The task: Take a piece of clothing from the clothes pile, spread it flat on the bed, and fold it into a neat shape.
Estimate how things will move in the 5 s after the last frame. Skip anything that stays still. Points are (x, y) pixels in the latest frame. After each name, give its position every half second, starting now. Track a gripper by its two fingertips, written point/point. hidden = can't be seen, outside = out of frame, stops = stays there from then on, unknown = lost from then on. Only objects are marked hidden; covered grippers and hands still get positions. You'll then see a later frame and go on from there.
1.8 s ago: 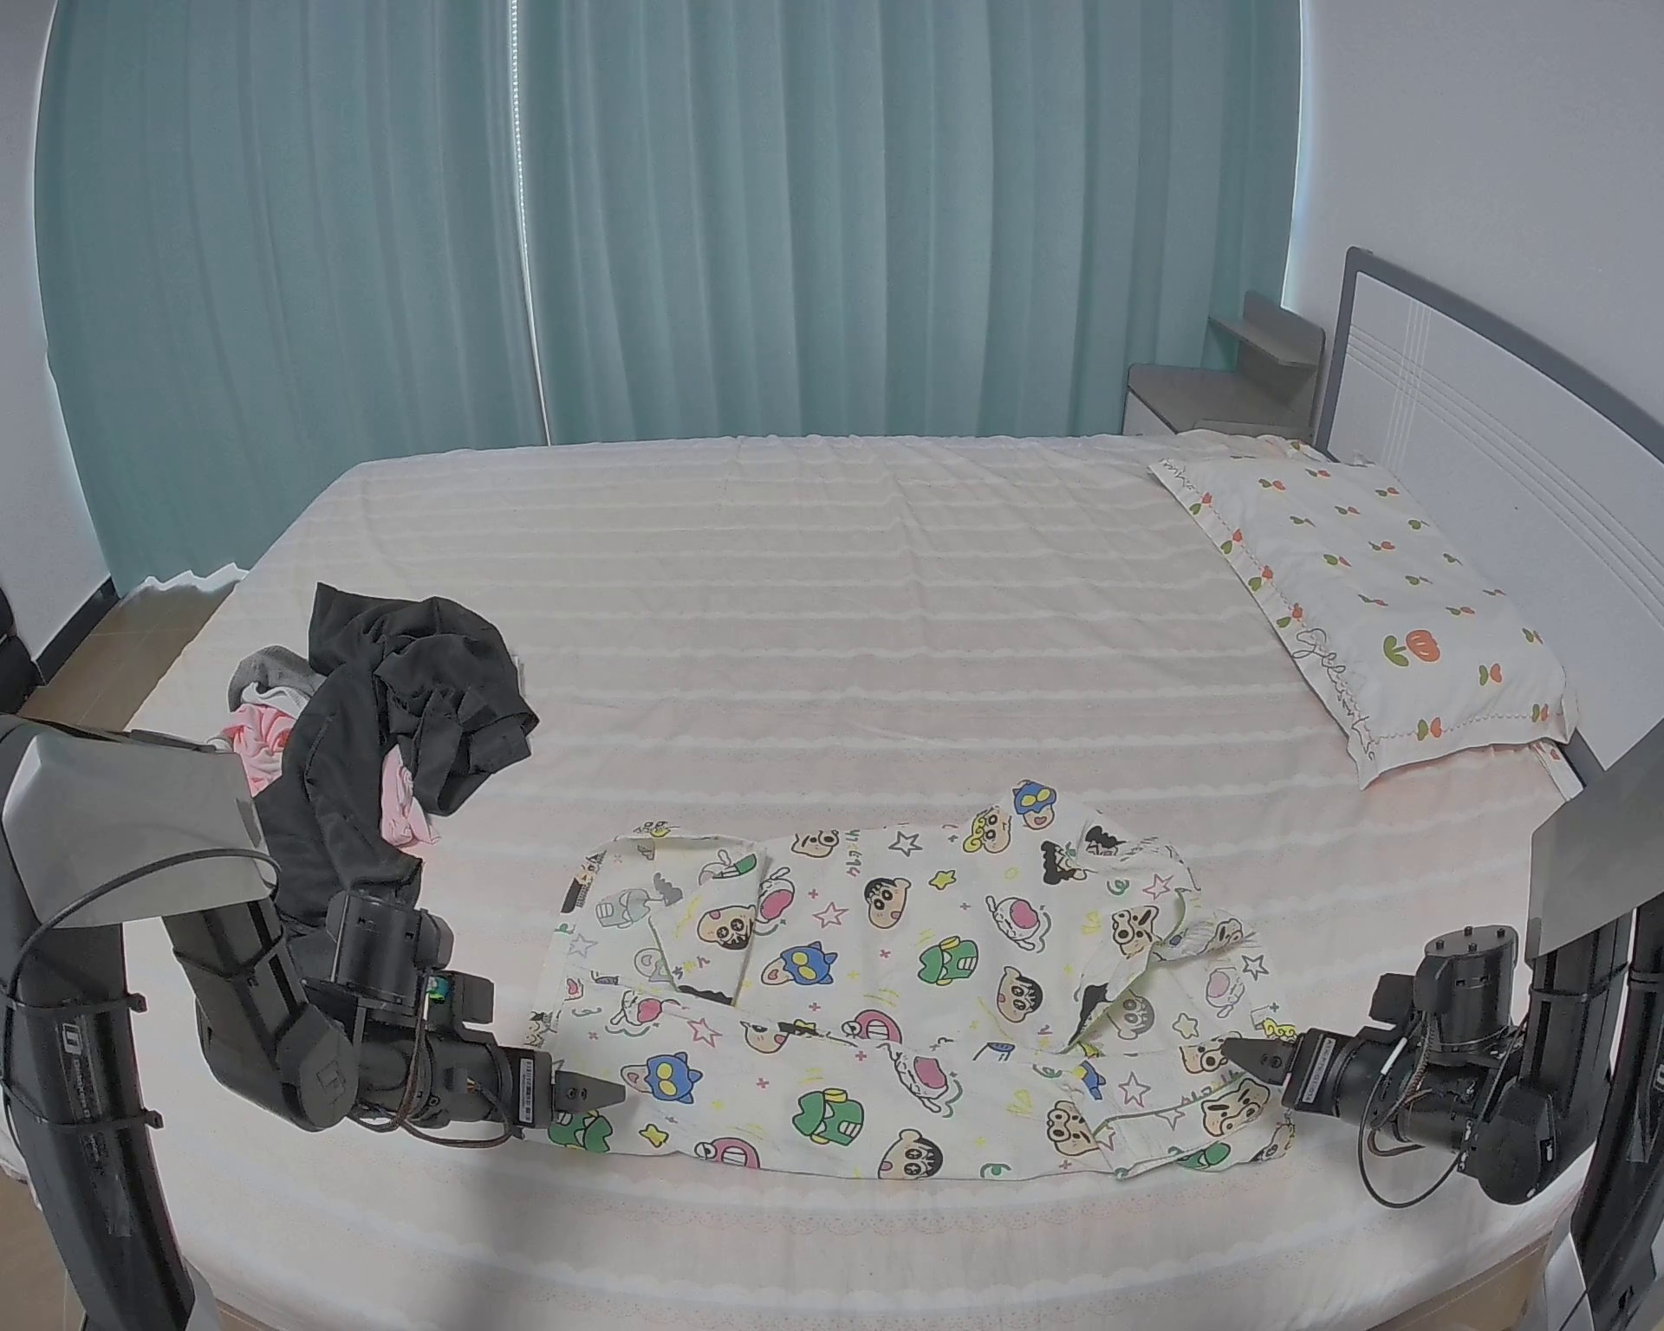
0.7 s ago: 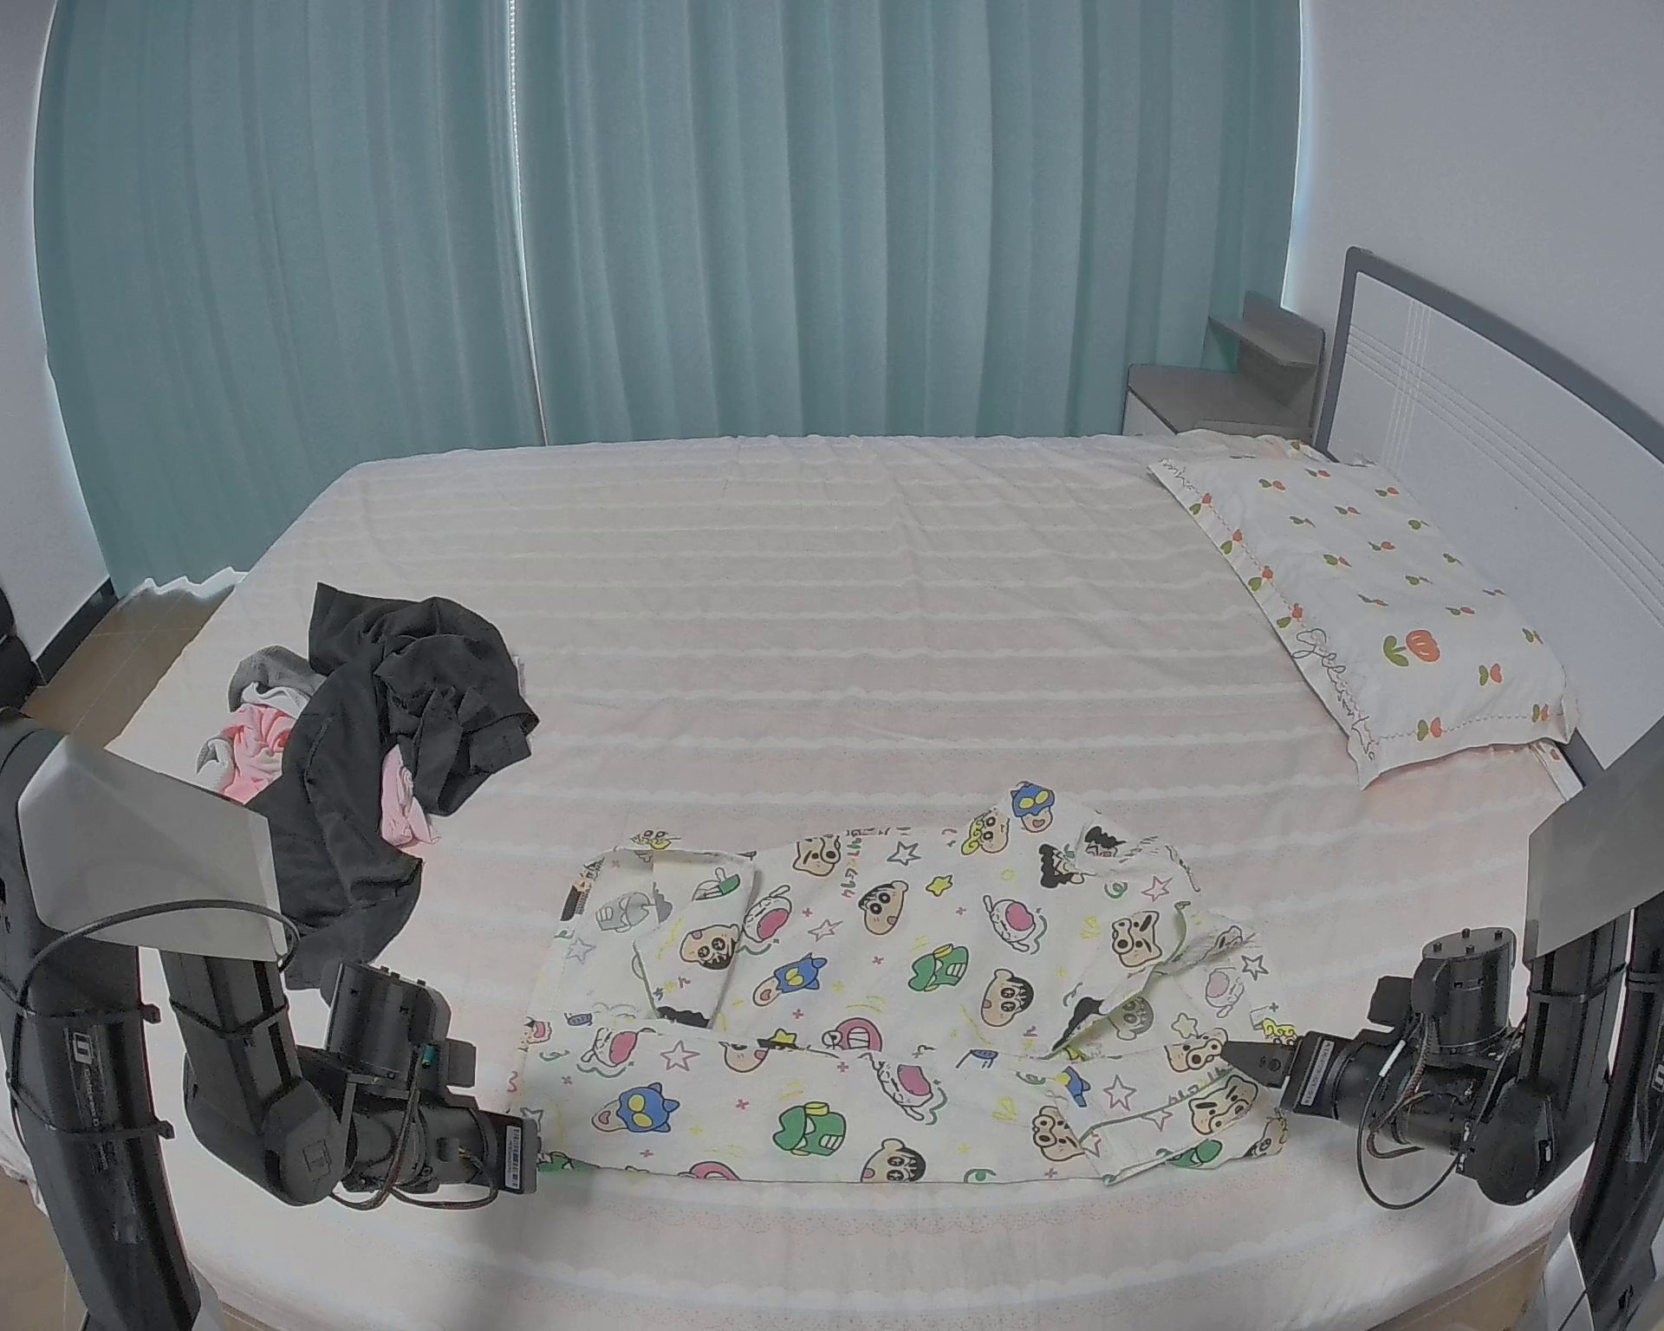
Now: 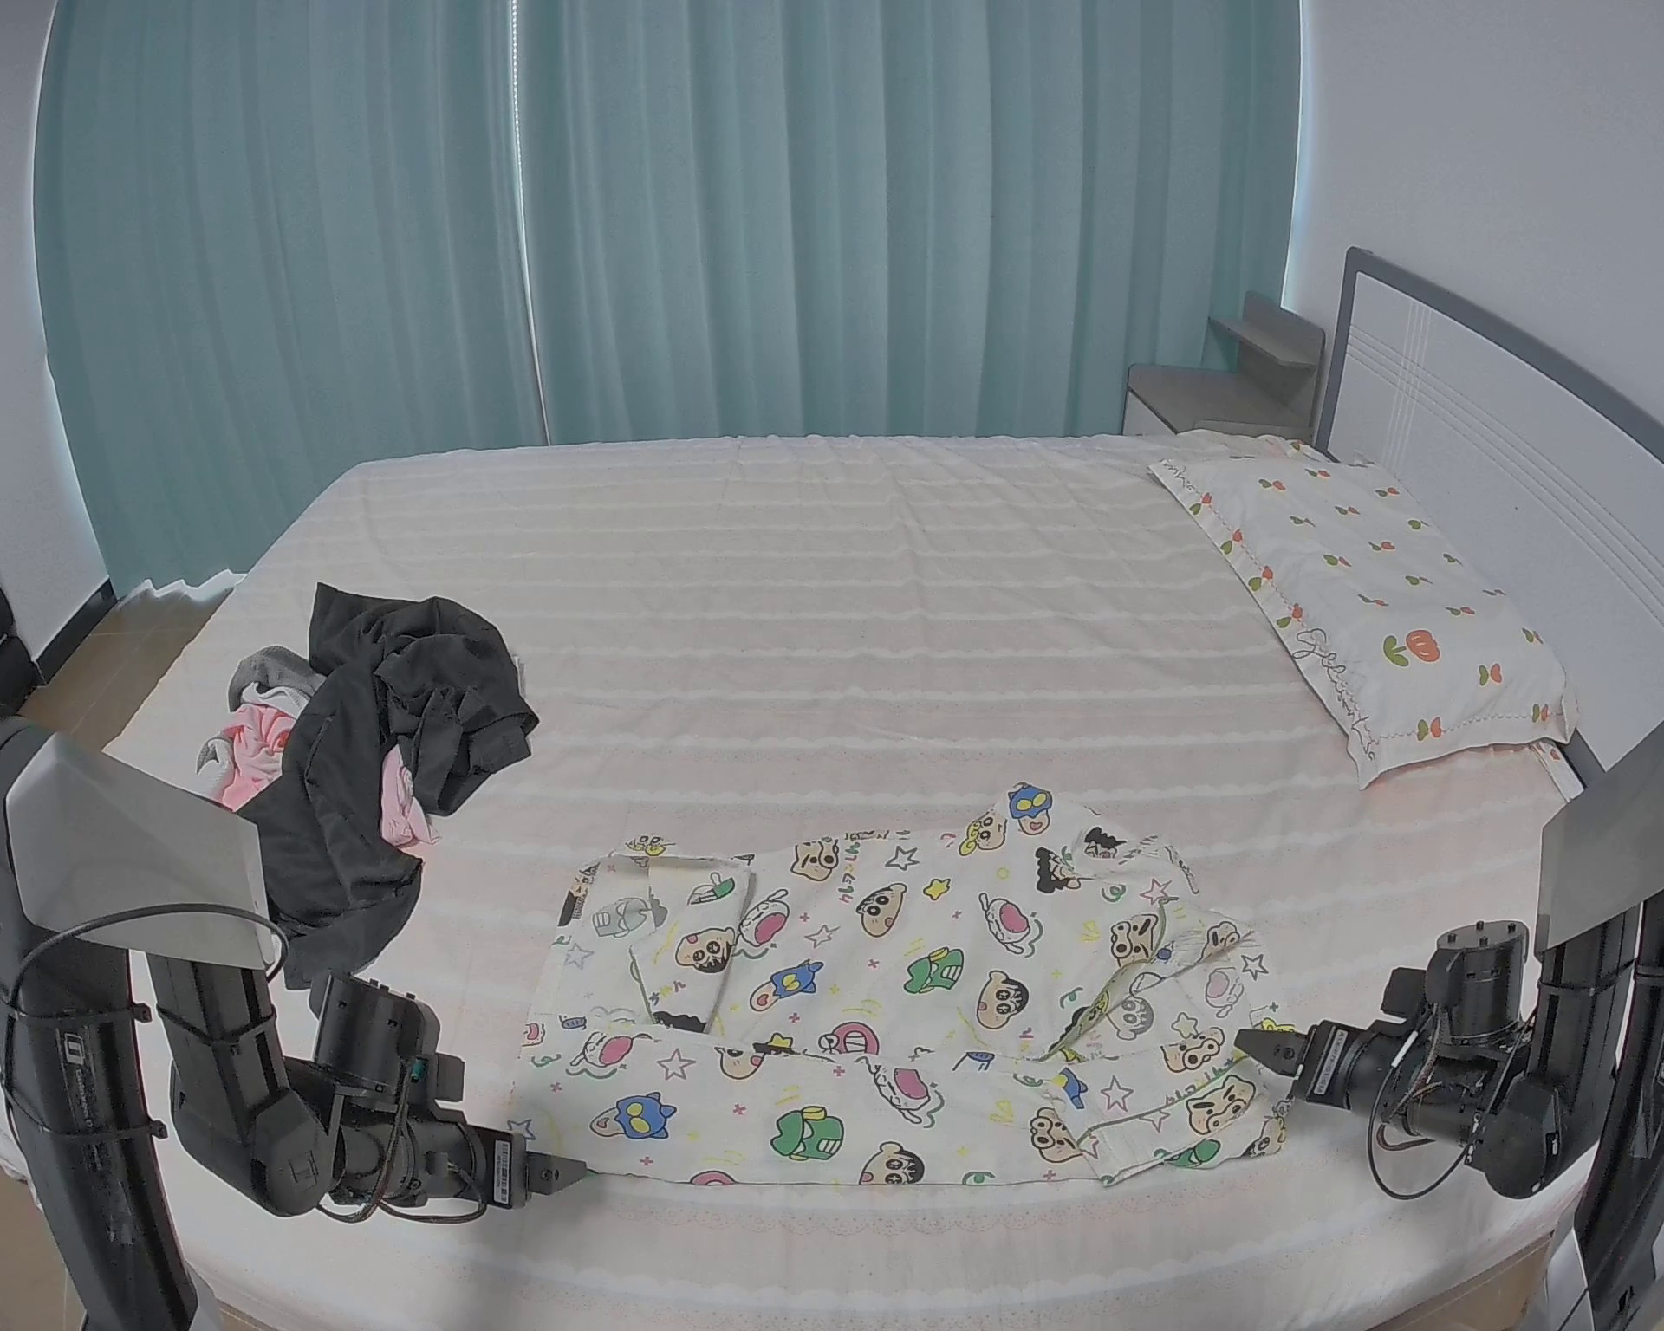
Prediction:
robot's left gripper: (468, 1141)/(578, 1161) (503, 1057)/(604, 1053) (516, 1044)/(612, 1036) (526, 1057)/(624, 1052) (535, 1058)/(632, 1053) (528, 1049)/(625, 1046) (523, 1059)/(621, 1060) (567, 1065)/(578, 1066) (544, 1080)/(548, 1080) (527, 1124)/(530, 1124) (514, 1128)/(519, 1129)
robot's right gripper: (1245, 1034)/(1328, 1055) (1235, 1076)/(1315, 1078) (1203, 1085)/(1280, 1082) (1195, 1050)/(1271, 1046) (1199, 1068)/(1214, 1066) (1213, 1084)/(1218, 1083) stops

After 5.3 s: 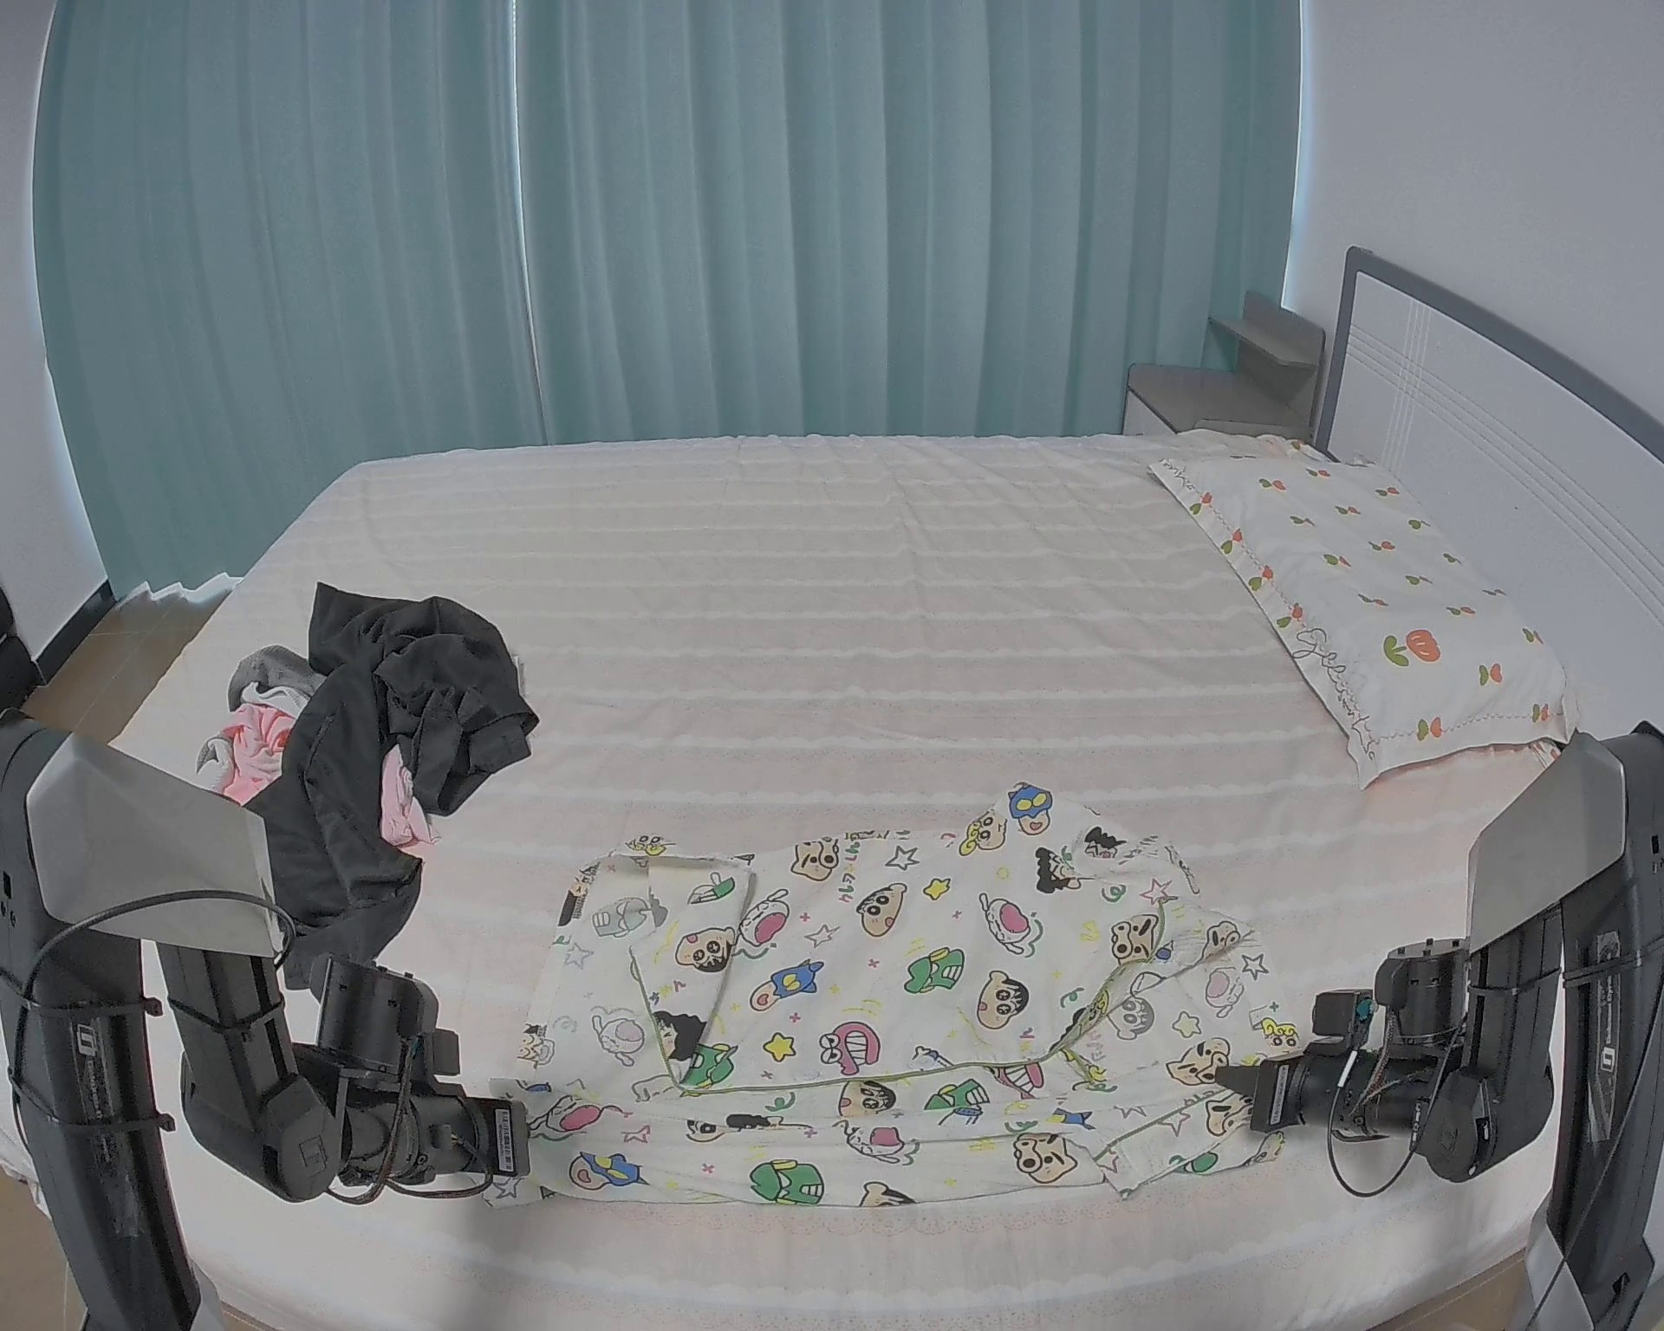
robot's left gripper: (517, 1129)/(521, 1129) (529, 1082)/(533, 1081) (530, 1076)/(536, 1075) (485, 1067)/(583, 1040) (511, 1038)/(598, 985) (529, 1040)/(617, 991) (548, 993)/(645, 942) (604, 956)/(708, 929) (621, 979)/(722, 957) (646, 971)/(682, 962) (626, 928)/(629, 927)
robot's right gripper: (1222, 1071)/(1226, 1071) (1227, 1050)/(1231, 1049) (1227, 1033)/(1231, 1033) (1211, 1034)/(1291, 1027) (1260, 985)/(1332, 1002) (1255, 995)/(1328, 1010) (1251, 1000)/(1324, 1015) (1245, 1017)/(1320, 1026) (1239, 1031)/(1315, 1038) stops

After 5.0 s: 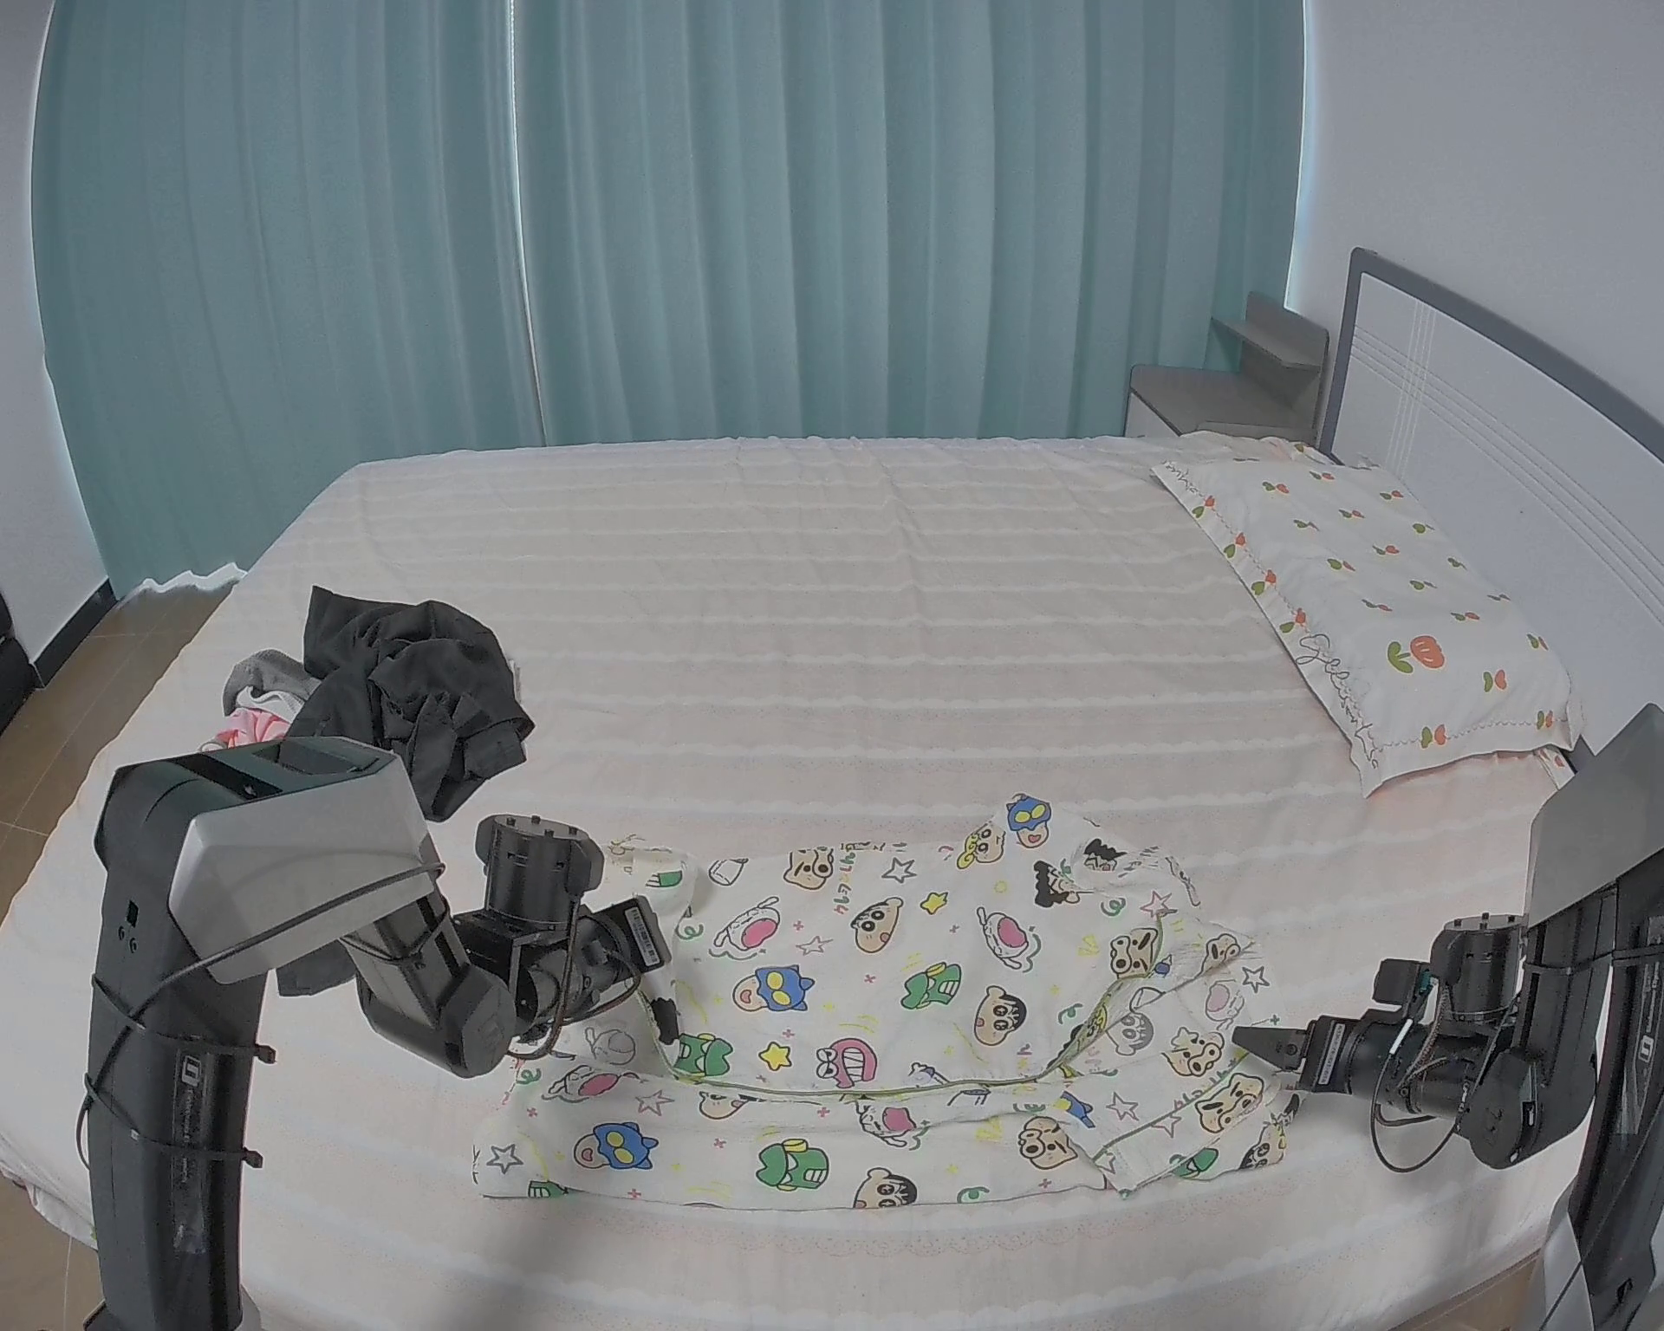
robot's left gripper: (626, 928)/(629, 927) (576, 944)/(643, 922) (553, 959)/(649, 924) (524, 985)/(614, 934) (512, 985)/(605, 936) (533, 953)/(628, 905) (557, 951)/(654, 905) (596, 928)/(600, 926) (565, 965)/(569, 963) (520, 1013)/(524, 1012) (491, 1040)/(495, 1038)

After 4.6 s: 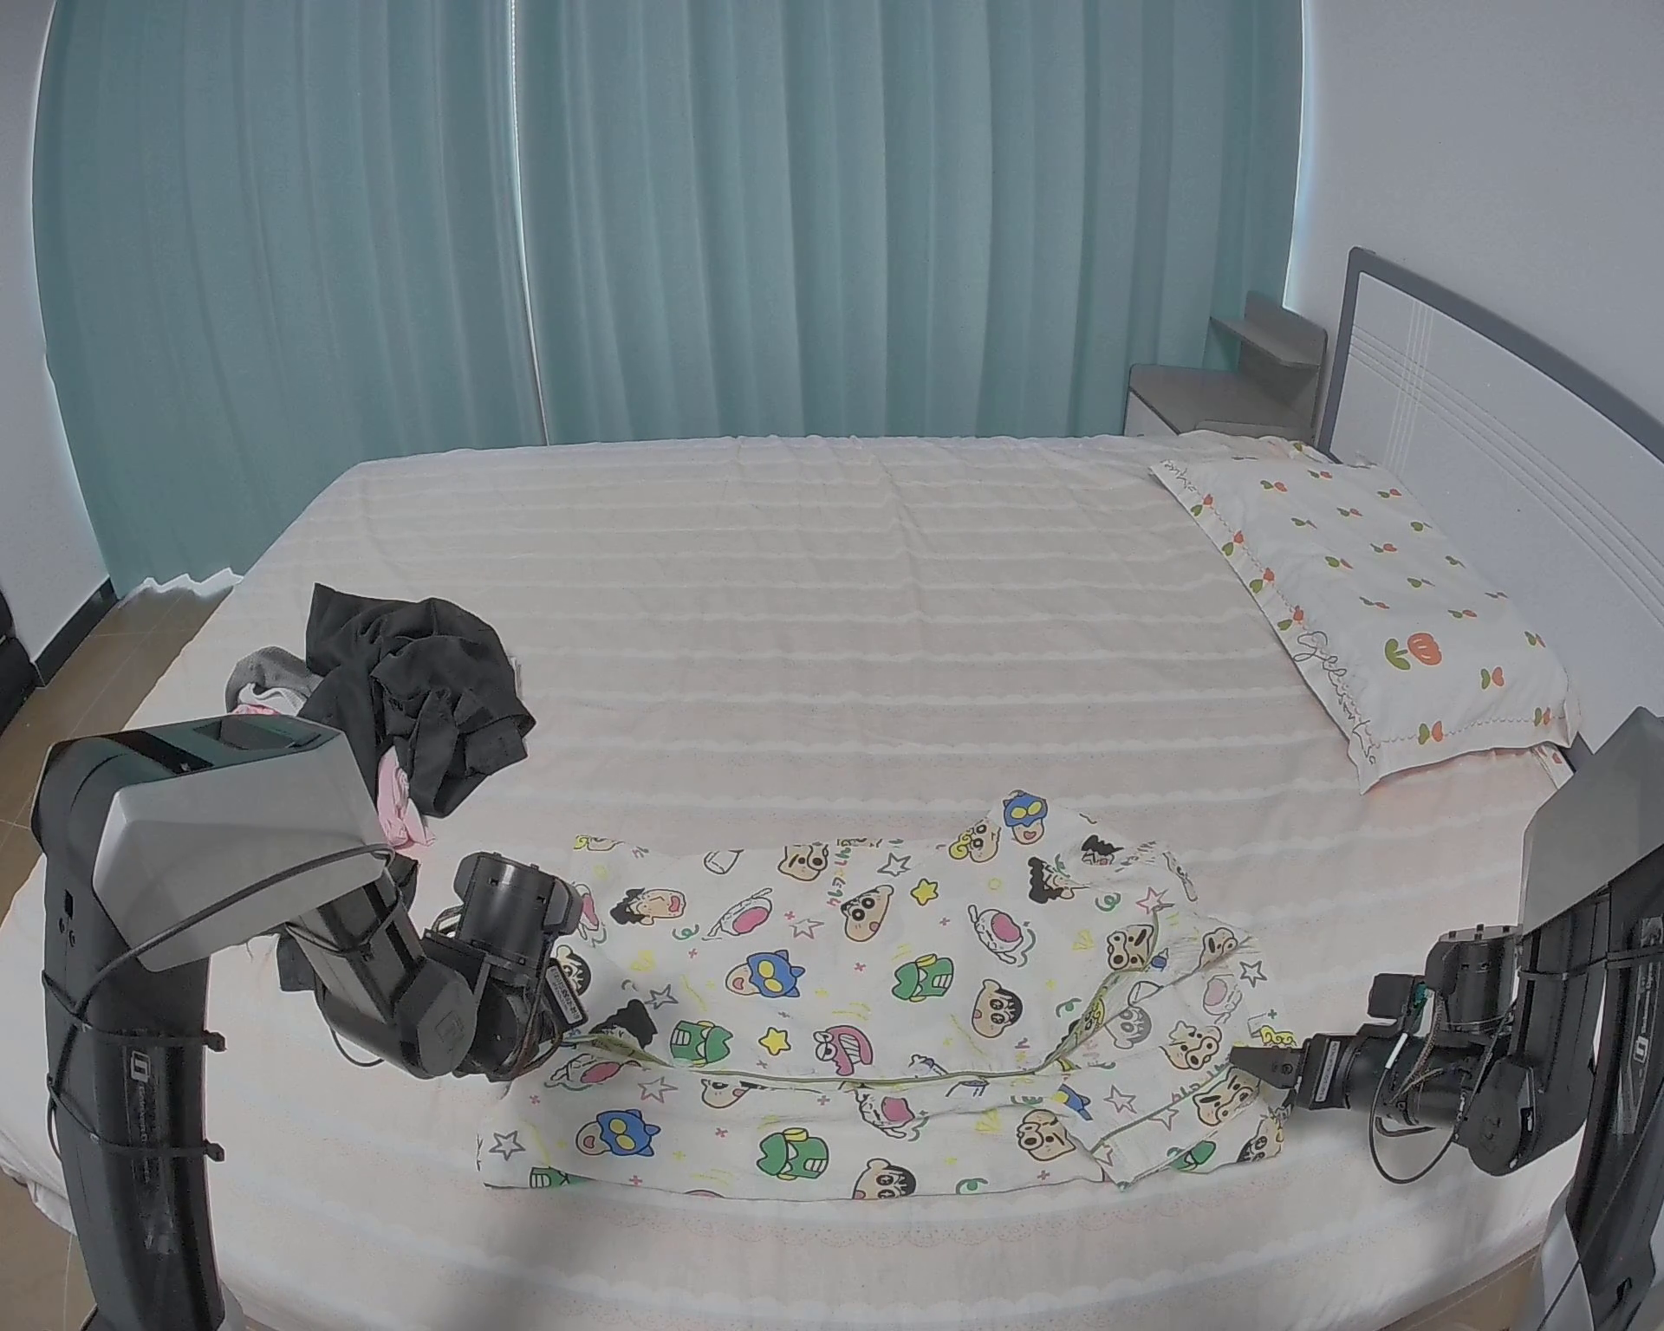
robot's left gripper: (517, 1019)/(521, 1017) (488, 1042)/(492, 1040) (455, 1044)/(540, 997) (491, 922)/(576, 845) (542, 887)/(634, 844) (559, 892)/(647, 852) (585, 864)/(596, 859) (567, 824)/(570, 822) (551, 815)/(554, 813) stops
robot's right gripper: (1236, 1052)/(1315, 1053) (1236, 1053)/(1315, 1054) (1242, 1041)/(1321, 1043) (1239, 877)/(1311, 897) (1207, 863)/(1275, 891) (1190, 904)/(1259, 930) (1189, 909)/(1258, 935) (1189, 908)/(1259, 933) (1184, 852)/(1256, 882) (1147, 772)/(1219, 809) (1092, 819)/(1156, 853)

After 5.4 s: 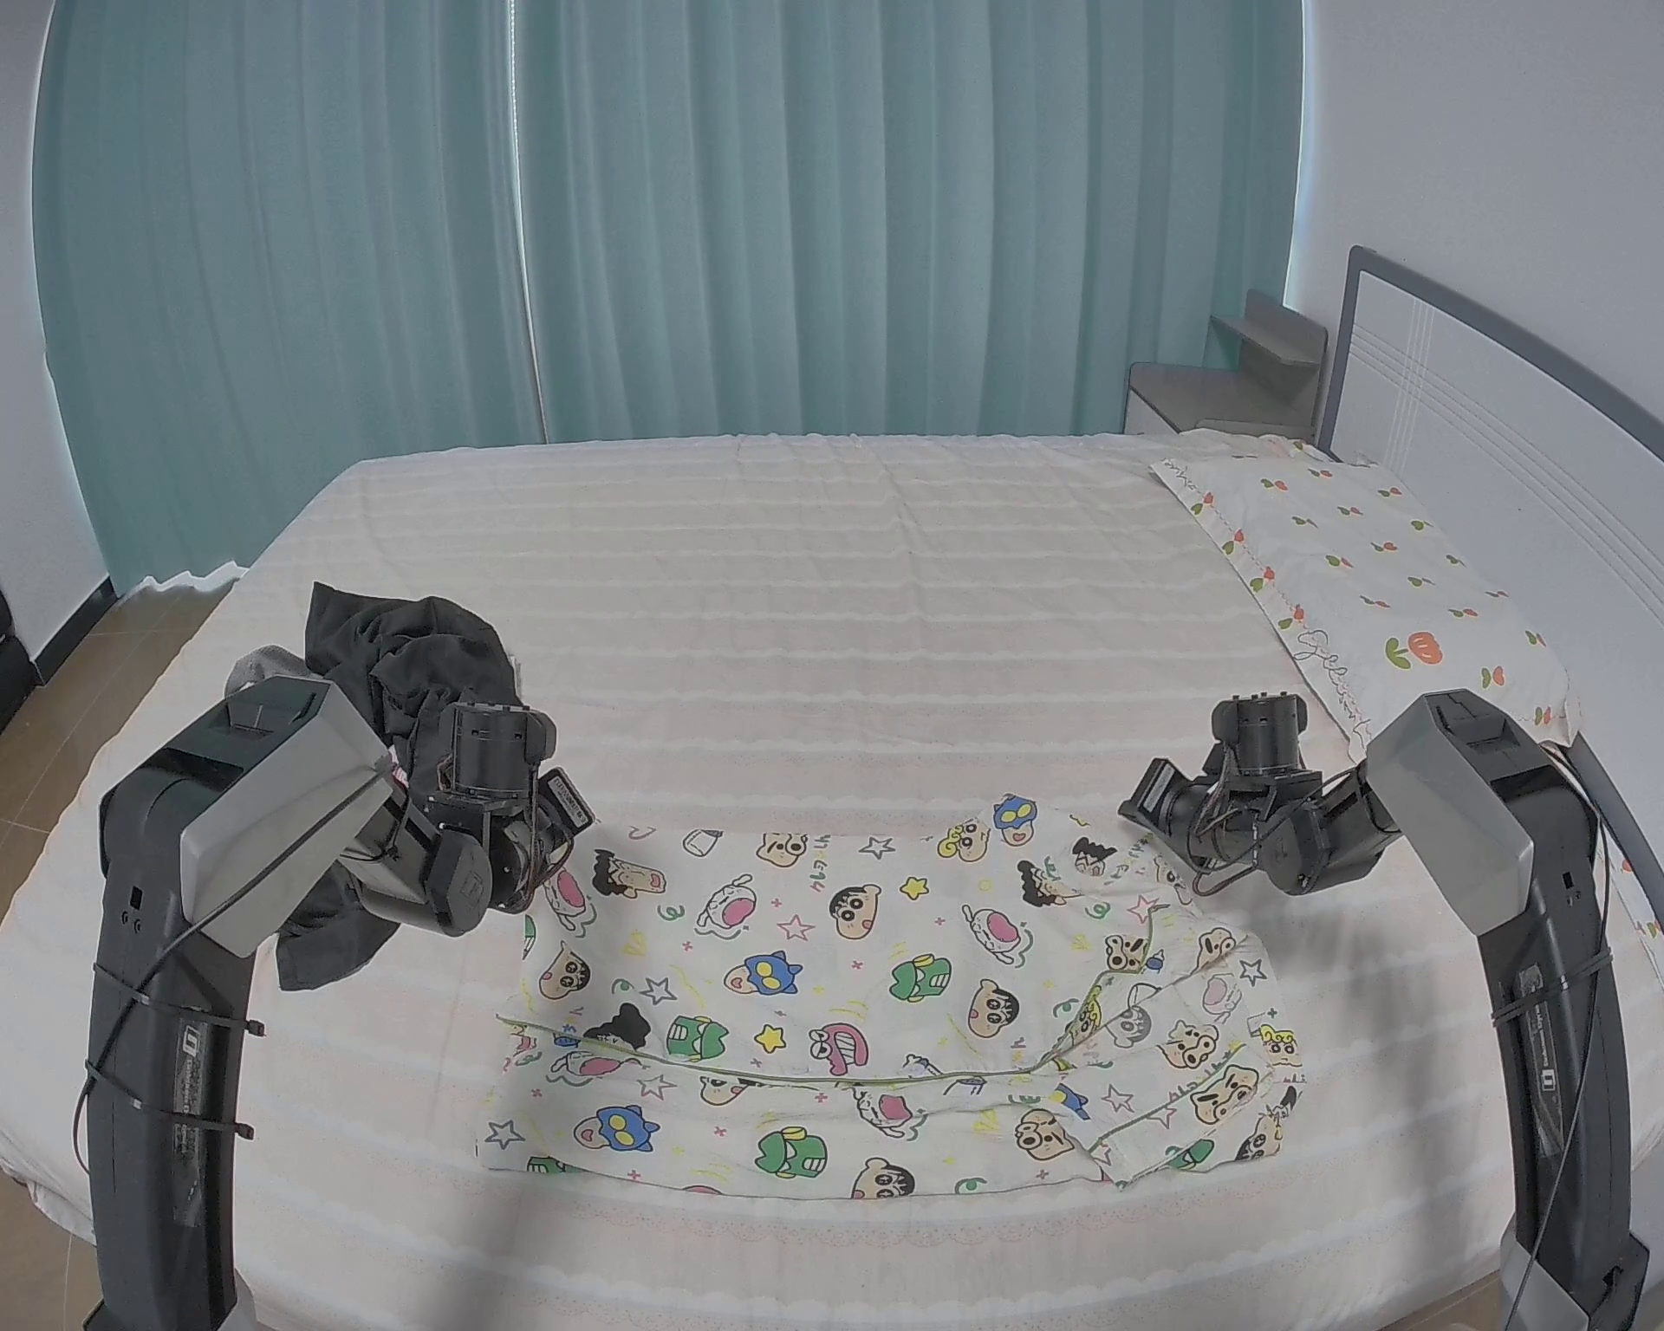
robot's right gripper: (1131, 797)/(1134, 799) (1148, 807)/(1155, 813) (1099, 806)/(1163, 855) (1132, 821)/(1135, 824) (1158, 722)/(1160, 724) (1155, 768)/(1161, 773) (1108, 796)/(1175, 823) (1075, 796)/(1146, 810) (1103, 797)/(1108, 798) (1130, 793)/(1132, 793) (1158, 770)/(1160, 771)

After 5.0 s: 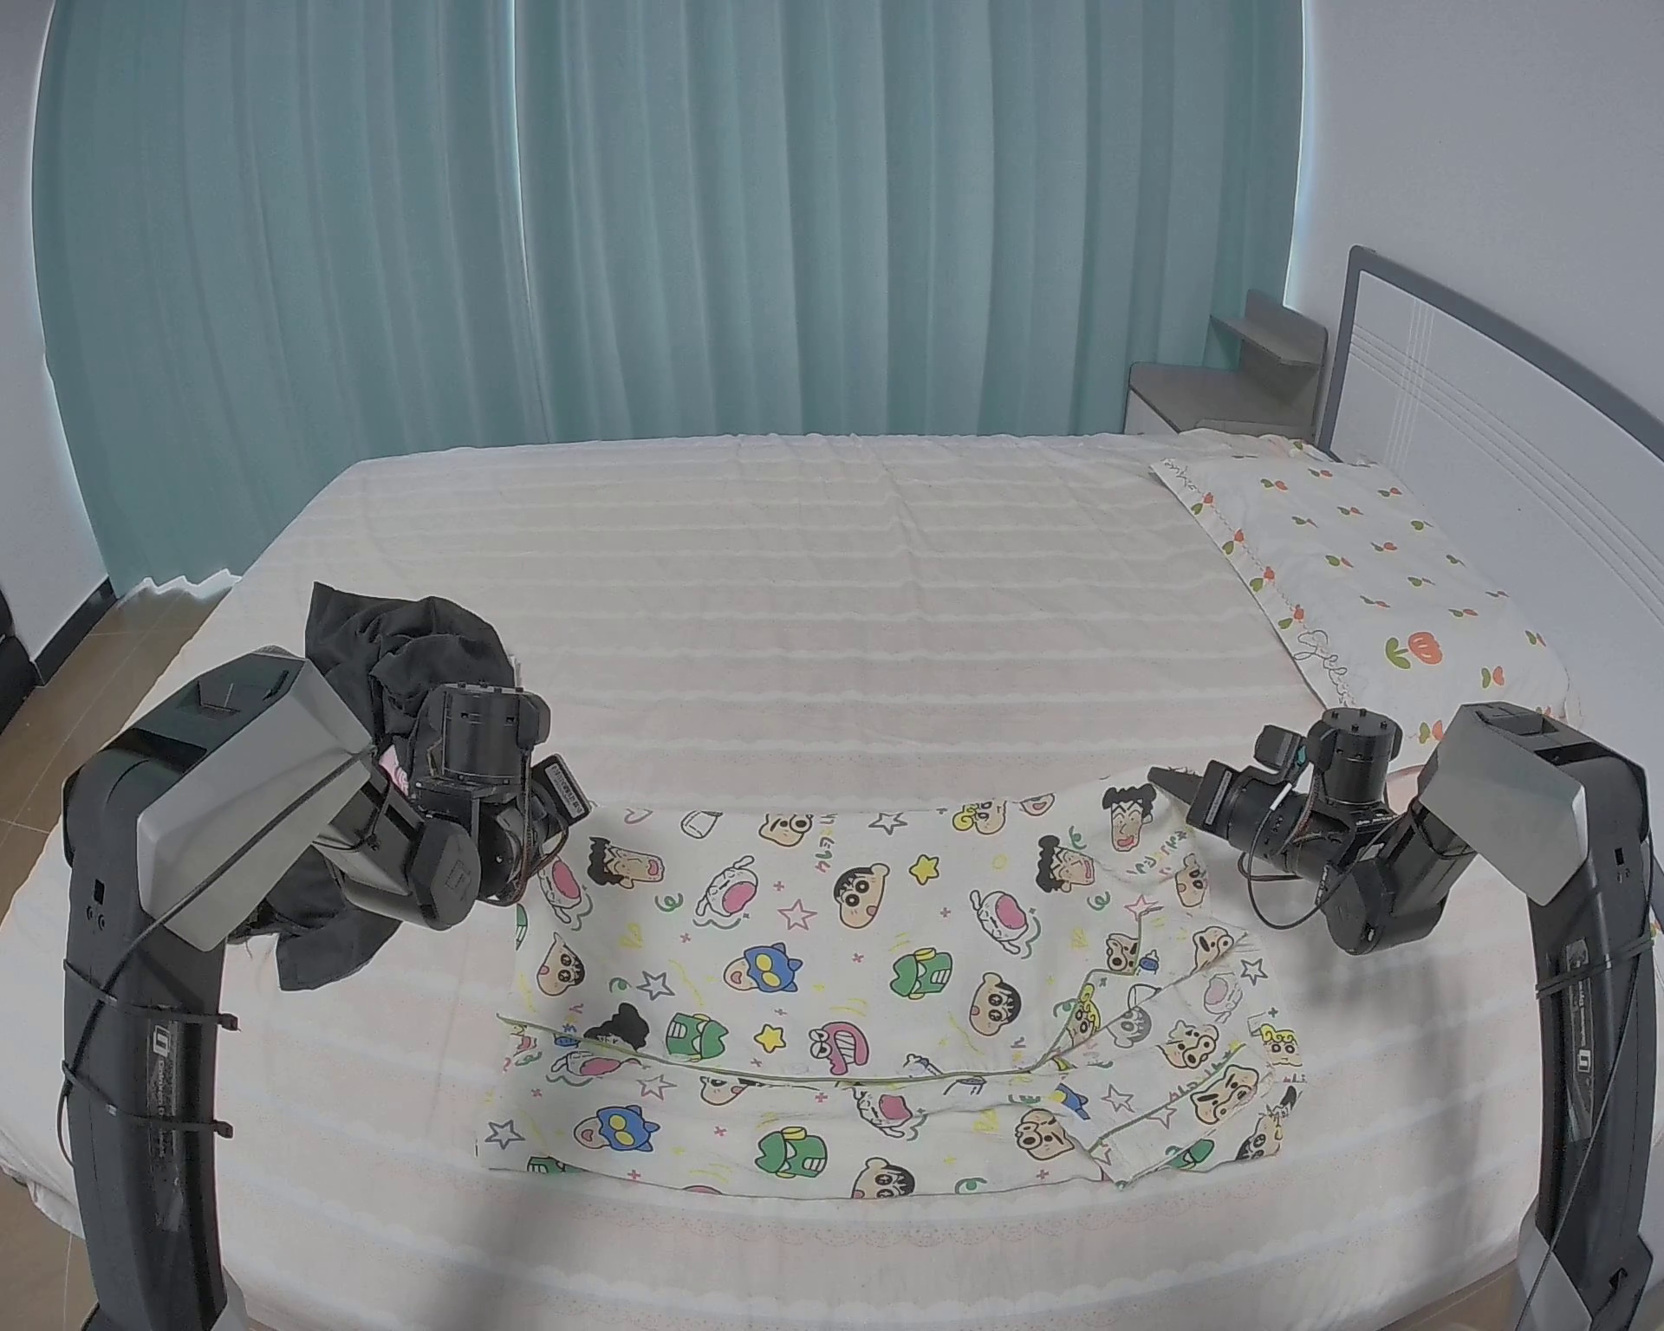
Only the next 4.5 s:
white cartoon-print shirt: (889, 993) (891, 985) (892, 998) (892, 1020) (892, 1044) (892, 1068) stops
robot's left gripper: (532, 801)/(535, 799) (532, 786)/(536, 784) (531, 813)/(535, 811) (519, 872)/(522, 871) (524, 953)/(528, 952) (528, 997)/(547, 992) (488, 1016)/(572, 953) (474, 1006)/(527, 916) (484, 1010)/(535, 924) (485, 1023)/(538, 938)
robot's right gripper: (1158, 770)/(1160, 771) (1175, 753)/(1177, 754) (1197, 802)/(1199, 802) (1205, 914)/(1207, 914) (1217, 1023)/(1219, 1022) (1213, 1056)/(1225, 1051) (1232, 1018)/(1296, 1000) (1205, 992)/(1268, 997) (1203, 1007)/(1258, 1012) (1230, 1007)/(1233, 1007)

